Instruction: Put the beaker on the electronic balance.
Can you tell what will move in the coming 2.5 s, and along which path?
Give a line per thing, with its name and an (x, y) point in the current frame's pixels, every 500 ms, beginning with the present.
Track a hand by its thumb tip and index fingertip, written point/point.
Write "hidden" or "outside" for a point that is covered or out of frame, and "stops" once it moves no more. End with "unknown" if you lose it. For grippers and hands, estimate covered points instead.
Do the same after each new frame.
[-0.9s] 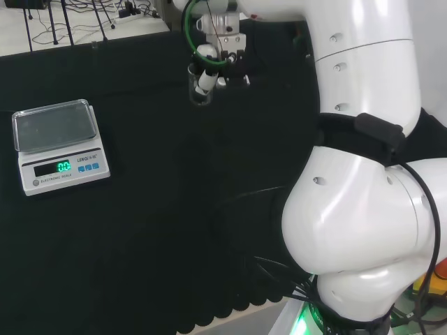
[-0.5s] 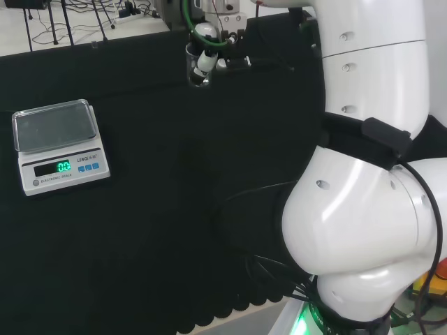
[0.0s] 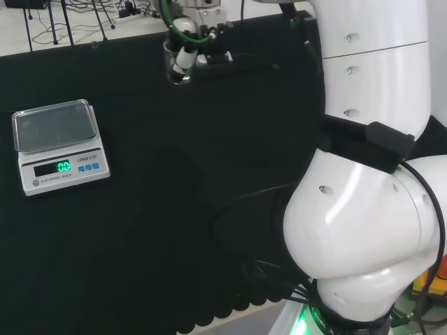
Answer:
clear glass beaker: (177, 62) (123, 76) (68, 91) (46, 117) stops
white robot hand: (176, 77)/(177, 54) (124, 91)/(123, 68) (71, 106)/(68, 82) (50, 132)/(45, 107) (51, 135)/(45, 110) (43, 127)/(36, 100)

